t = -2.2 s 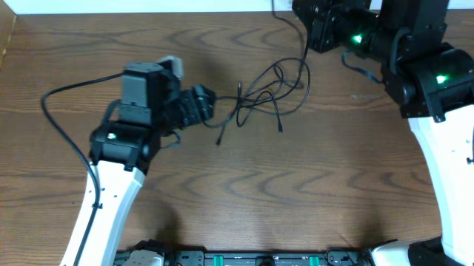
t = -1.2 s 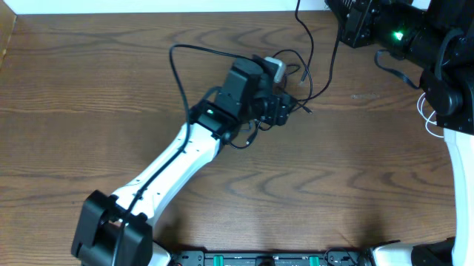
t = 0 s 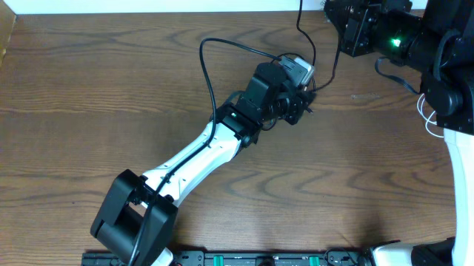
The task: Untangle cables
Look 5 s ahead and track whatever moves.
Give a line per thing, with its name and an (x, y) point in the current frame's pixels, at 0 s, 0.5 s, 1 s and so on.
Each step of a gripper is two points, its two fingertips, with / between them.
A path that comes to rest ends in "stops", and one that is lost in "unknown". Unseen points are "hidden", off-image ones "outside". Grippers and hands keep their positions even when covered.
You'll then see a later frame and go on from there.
black cable with silver plug: (311, 63) (311, 63) (298, 55) (307, 61) (347, 83) (362, 102) (351, 116) (350, 154) (349, 154) (356, 121) (403, 49)
long looped black cable: (274, 95) (265, 98) (264, 100) (264, 100) (264, 99) (264, 96) (264, 95) (264, 95) (263, 94) (256, 91) (256, 91)
robot's left gripper: (303, 87)/(313, 93) (273, 69)/(274, 70) (250, 41)/(251, 42) (262, 59)/(263, 59) (314, 112)/(316, 112) (291, 124)/(306, 131) (275, 122)/(291, 127) (268, 126)/(285, 131) (260, 119)/(279, 125) (244, 117)/(262, 120) (243, 118)/(262, 121)
robot's right gripper: (328, 8)/(328, 8) (358, 18)/(358, 18) (346, 34)/(346, 34) (335, 49)/(335, 49) (432, 40)/(432, 40) (412, 43)/(412, 43) (390, 60)/(390, 60) (384, 92)/(384, 92) (378, 102)/(378, 102) (388, 44)/(388, 44) outside

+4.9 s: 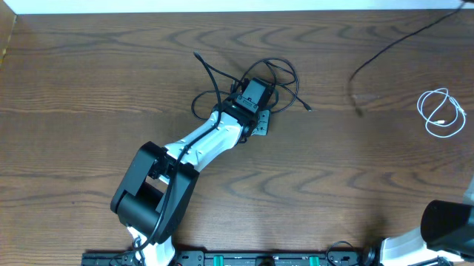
black cable with silver plug: (401, 46) (407, 59) (413, 73) (415, 78) (415, 78) (415, 78) (415, 78) (415, 78) hidden hidden hidden
robot's right gripper: outside outside outside (466, 35)/outside (391, 53)/(419, 64) (360, 92)/(375, 95) (362, 99)/(368, 100) (361, 97)/(361, 97) (392, 59)/(392, 59) outside outside

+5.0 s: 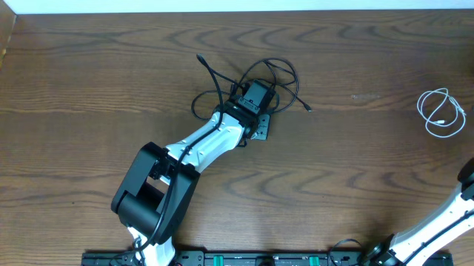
long looped black cable: (256, 91) (256, 91) (256, 91) (256, 91) (256, 91) (256, 91) (256, 91) (256, 93) (260, 91) (286, 72) (348, 73)
robot's left gripper: (244, 123)/(262, 127) (244, 124)/(263, 127) (244, 124)/(263, 127) (244, 123)/(263, 127) (234, 102)/(261, 108) (187, 114)/(214, 114) stops
robot's right gripper: outside outside outside (461, 32)/outside (367, 34)/(394, 45) (291, 51)/(323, 48) (256, 93)/(278, 75) (265, 92)/(279, 82) (274, 82)/(275, 82) (295, 48)/(295, 48) (416, 26)/(416, 26)

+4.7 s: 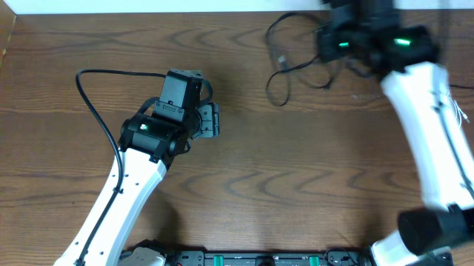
long looped black cable: (302, 61) (379, 81) (455, 102) (458, 112) (462, 115) (462, 115) (462, 115) hidden hidden hidden hidden
robot's right gripper: (331, 31)/(331, 31) (468, 39)/(468, 39) outside outside outside (436, 41)/outside (390, 82)/(437, 88) (388, 94)/(435, 101) (377, 97)/(424, 100) (357, 115)/(405, 108) (358, 115)/(405, 111)

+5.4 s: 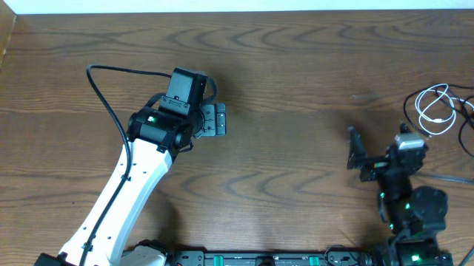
robot's left gripper: (184, 117)/(220, 116) (184, 117)/(220, 116) (184, 117)/(220, 116) (184, 117)/(220, 116) (184, 117)/(220, 116) (184, 117)/(220, 116) (184, 117)/(220, 116) (183, 119)/(219, 118) (141, 105)/(178, 96) (121, 121)/(161, 117) (129, 145)/(168, 143)
robot's right gripper: (351, 132)/(395, 126) (321, 167)/(354, 143) (320, 168)/(353, 144) (332, 158)/(372, 138) (335, 157)/(376, 142) stops

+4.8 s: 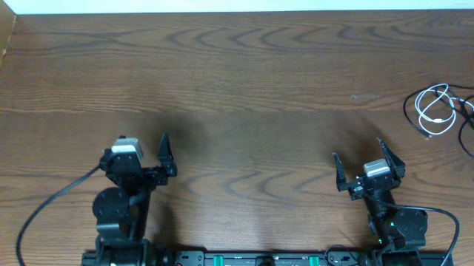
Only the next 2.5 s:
robot's left gripper: (126, 139)/(165, 136) (134, 148)/(171, 147) stops

